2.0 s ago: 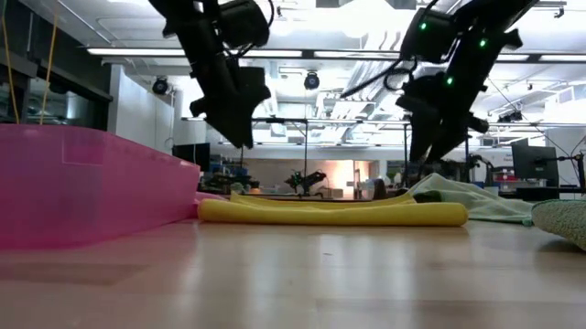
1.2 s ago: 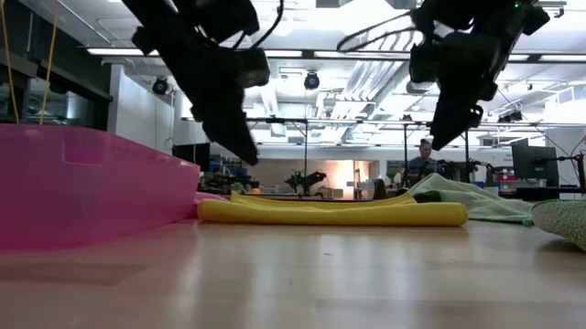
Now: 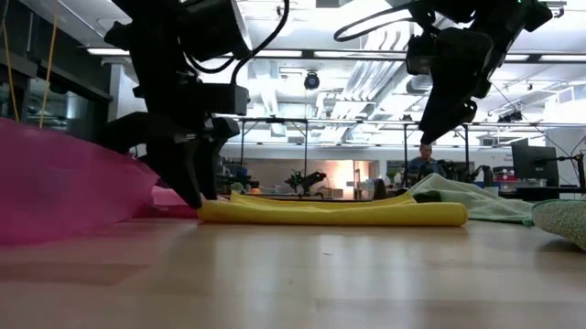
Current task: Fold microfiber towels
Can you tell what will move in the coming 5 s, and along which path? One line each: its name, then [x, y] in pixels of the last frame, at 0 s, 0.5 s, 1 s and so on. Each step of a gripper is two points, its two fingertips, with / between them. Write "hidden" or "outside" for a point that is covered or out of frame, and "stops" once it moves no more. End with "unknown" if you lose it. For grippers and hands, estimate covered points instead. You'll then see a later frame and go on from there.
robot's left gripper: [211, 200]/[198, 206] [236, 169]/[230, 170] [126, 173]/[116, 167] [41, 159]/[17, 148] [181, 162]/[168, 161] [218, 186]/[206, 190] [208, 207]/[195, 212] [202, 219]/[196, 222] stops
robot's right gripper: [423, 132]/[425, 143] [422, 131]/[423, 142] [422, 131]/[423, 142] [420, 132]/[422, 142] [419, 132]/[422, 142] [418, 133]/[421, 142] [416, 133]/[420, 142] [437, 123]/[434, 140] [456, 158]/[437, 166] [480, 216]/[453, 213] [470, 227]/[451, 223]

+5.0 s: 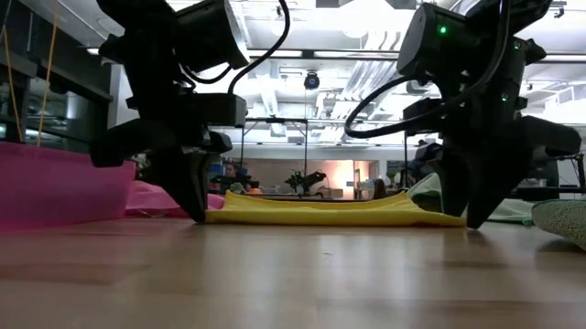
yellow microfiber towel: [331, 211] [328, 212] [327, 195] [329, 195] [330, 201] [331, 207] stops
robot's left gripper: [199, 221]/[199, 221] [172, 226]/[172, 226] [145, 161]/[145, 161] [202, 175]/[202, 175] [204, 178]/[204, 178] [205, 179]/[206, 177] [210, 150]/[214, 143] [233, 142]/[239, 122] [200, 177]/[217, 160] [213, 158]/[214, 157] [192, 168]/[192, 168]
robot's right gripper: [470, 227]/[451, 223] [480, 227]/[479, 227] [478, 145]/[478, 145] [442, 166]/[442, 166] [439, 180]/[439, 180] [437, 180]/[437, 181] [435, 163]/[441, 170] [451, 148]/[454, 159] [462, 155]/[476, 177] [457, 149]/[470, 173] [454, 147]/[467, 171]

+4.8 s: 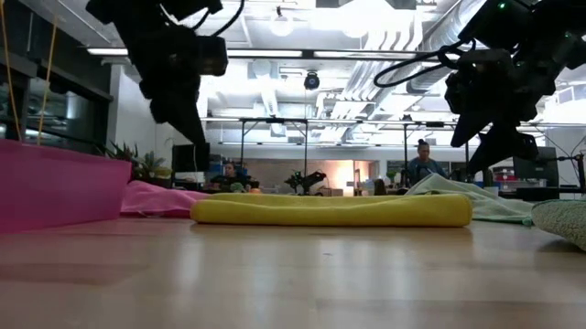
yellow microfiber towel: [331, 210] [331, 210] [355, 210] [377, 210] [394, 209] [411, 208] [415, 197] [396, 193] [381, 192] [364, 194] [345, 197]
robot's left gripper: [202, 145]/[202, 145] [187, 213]/[187, 213] [212, 219]/[212, 219] [229, 218]/[229, 218] [228, 217]/[228, 217] [241, 213]/[241, 213] [275, 185]/[275, 185] [262, 218]/[262, 218] [272, 215]/[272, 215] [280, 212]/[280, 212] [285, 209]/[285, 209]
robot's right gripper: [455, 147]/[468, 171] [455, 145]/[468, 170] [484, 158]/[506, 183] [481, 196]/[508, 215] [450, 209]/[479, 229] [489, 206]/[490, 206] [487, 167]/[488, 167] [451, 155]/[451, 155] [424, 146]/[424, 146] [371, 153]/[371, 153] [343, 176]/[343, 176]

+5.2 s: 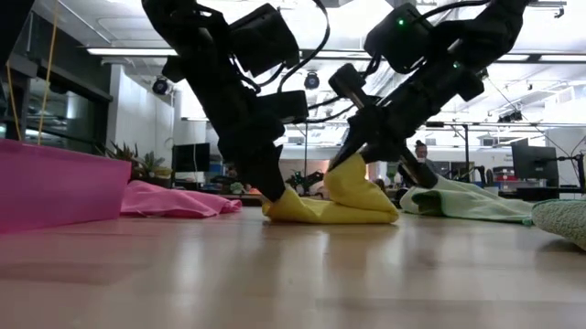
yellow microfiber towel: [337, 198] [331, 196] [327, 196] [326, 196] [326, 197] [326, 200] [328, 204] [330, 207] [335, 210] [348, 208] [348, 208]
robot's left gripper: [287, 208]/[287, 208] [288, 208]/[288, 208] [270, 209]/[270, 209] [308, 116]/[308, 116] [366, 161]/[366, 161] [352, 158]/[352, 158] [310, 184]/[310, 184] [302, 192]/[302, 192] [347, 200]/[347, 200] [365, 115]/[365, 115] [325, 114]/[327, 109]
robot's right gripper: [333, 173]/[334, 174] [316, 149]/[333, 173] [311, 100]/[323, 127] [369, 111]/[379, 129] [425, 171]/[426, 171] [417, 165]/[417, 165] stops

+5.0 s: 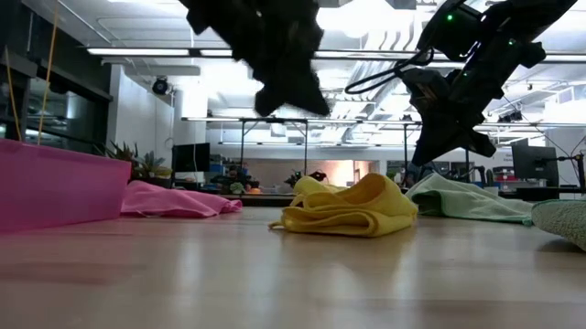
yellow microfiber towel: [348, 208] [348, 208] [348, 208] [345, 210] [362, 195] [323, 116] [153, 62] [36, 70] [0, 64] [0, 131] [3, 173]
robot's left gripper: [325, 114]/[327, 109] [307, 203]/[331, 187] [310, 225]/[339, 206] [314, 225]/[329, 218] [343, 198]/[343, 198] [324, 85]/[324, 85] [139, 36]/[139, 36] [42, 58]/[42, 58] outside outside outside

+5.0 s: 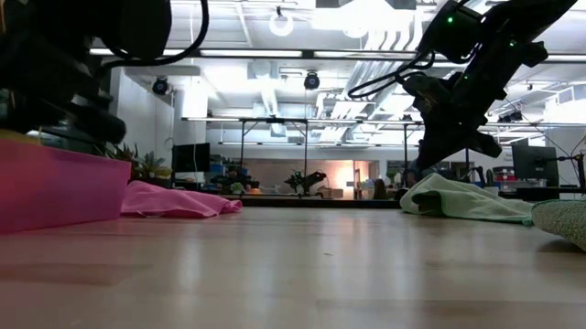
yellow microfiber towel: [3, 173] [3, 171] [8, 181] [11, 186] [12, 187] [12, 188] [12, 190] stops
robot's left gripper: outside outside [12, 178]/outside [62, 155]/[22, 143] [19, 163]/[19, 162] outside outside [3, 179]/[3, 179] outside outside [124, 108]/[124, 108]

